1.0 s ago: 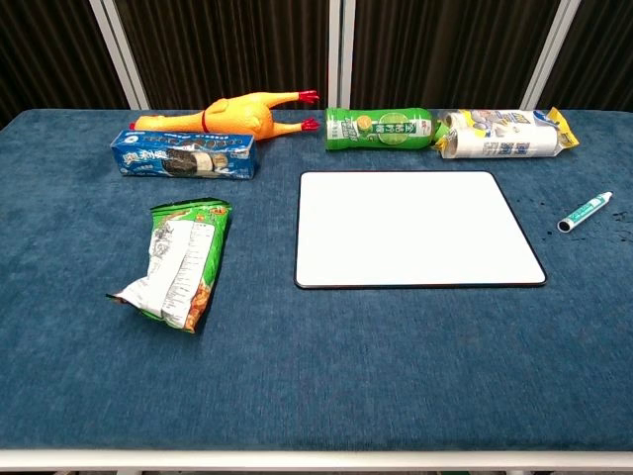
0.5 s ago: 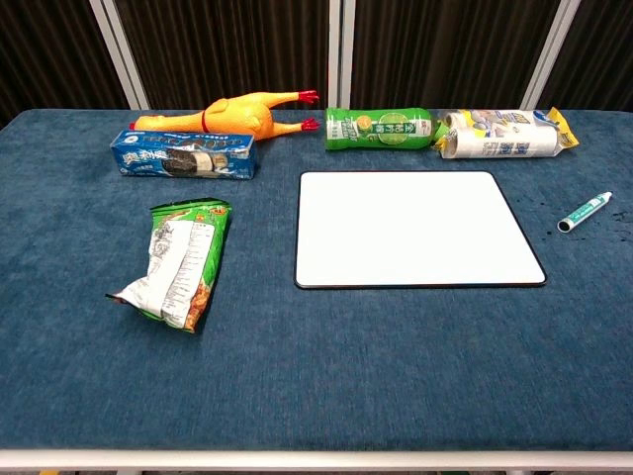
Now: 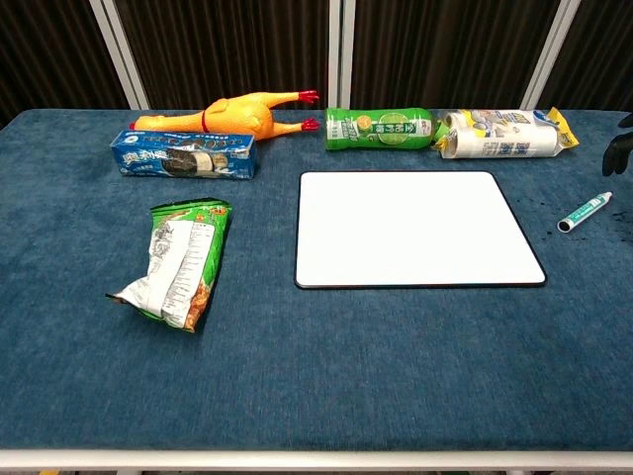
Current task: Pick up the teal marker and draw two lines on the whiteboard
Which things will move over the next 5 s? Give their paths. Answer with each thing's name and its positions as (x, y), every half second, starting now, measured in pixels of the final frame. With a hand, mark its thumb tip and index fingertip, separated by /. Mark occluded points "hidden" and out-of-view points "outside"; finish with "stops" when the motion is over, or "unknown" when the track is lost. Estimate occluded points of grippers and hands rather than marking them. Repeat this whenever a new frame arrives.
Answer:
teal marker: (585, 212) (584, 213) (582, 213) (553, 189) (472, 160) (408, 159) (386, 171) (410, 179) (405, 182) (396, 187) (434, 181)
right robot hand: (631, 193)/(606, 172) (595, 217)/(570, 198) (577, 226)/(557, 211) (547, 199)/(533, 185) (471, 154)/(466, 137) (411, 142)/(416, 125) (390, 154)/(398, 139) (414, 163)/(423, 148) (410, 165)/(418, 150) (403, 171)/(411, 155) (445, 165)/(448, 149)

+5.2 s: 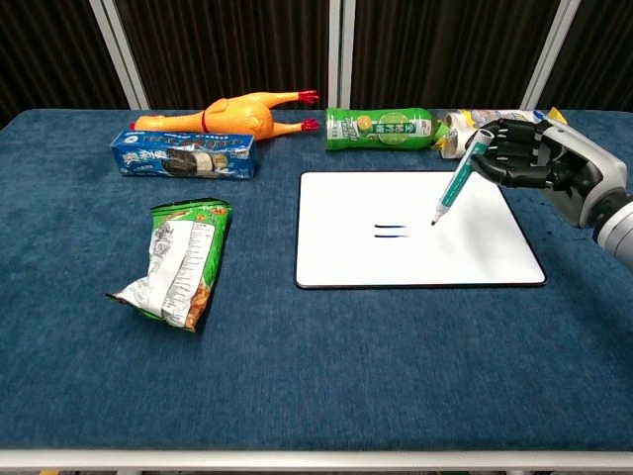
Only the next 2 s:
teal marker: (461, 175) (497, 155) (582, 171) (586, 211) (581, 221)
right robot hand: (473, 159)/(473, 143) (501, 148)/(497, 132) (577, 184)/(560, 170) (594, 219)/(561, 197) (621, 205)/(564, 151)

